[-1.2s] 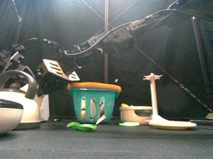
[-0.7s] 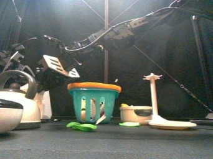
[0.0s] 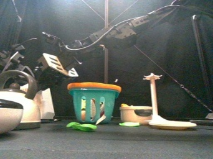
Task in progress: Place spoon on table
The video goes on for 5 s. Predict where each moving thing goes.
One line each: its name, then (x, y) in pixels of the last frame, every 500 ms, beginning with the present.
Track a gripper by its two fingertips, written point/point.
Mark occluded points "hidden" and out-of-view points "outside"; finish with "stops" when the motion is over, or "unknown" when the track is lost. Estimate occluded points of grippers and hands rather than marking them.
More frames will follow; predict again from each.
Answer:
beige plastic spoon: (39, 102) (40, 102) (41, 102) (46, 104) (47, 104) (48, 104) (48, 104) (47, 104) (46, 103) (45, 102) (43, 101)
white toy knife block: (37, 103) (38, 103) (38, 103) (46, 104) (48, 104) (48, 104) (49, 104) stops
left gripper: (33, 93)/(37, 90) (33, 93)/(37, 90) (34, 91)/(38, 88) (40, 86)/(45, 83) (41, 87)/(46, 84) (39, 90)/(44, 87) (38, 93)/(43, 90) (38, 95)/(43, 92) stops
right gripper: (36, 92)/(40, 91) (36, 93)/(40, 92) (36, 93)/(40, 92) (42, 95)/(46, 94) (44, 96)/(47, 95) (44, 96)/(48, 95) (44, 96)/(48, 95) (44, 95)/(48, 94) (43, 94)/(47, 92) (41, 93)/(47, 91) (38, 91)/(46, 90)

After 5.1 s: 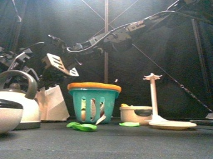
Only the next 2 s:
beige plastic spoon: (43, 101) (39, 98) (40, 91) (62, 86) (87, 90)
left gripper: (38, 96)/(43, 93) (38, 96)/(43, 92) (40, 93)/(46, 90) (45, 90)/(50, 86) (45, 90)/(51, 87)
right gripper: (38, 91)/(46, 89) (33, 88)/(39, 87) (34, 80)/(38, 80) (56, 74)/(61, 73) (81, 76)/(85, 75)

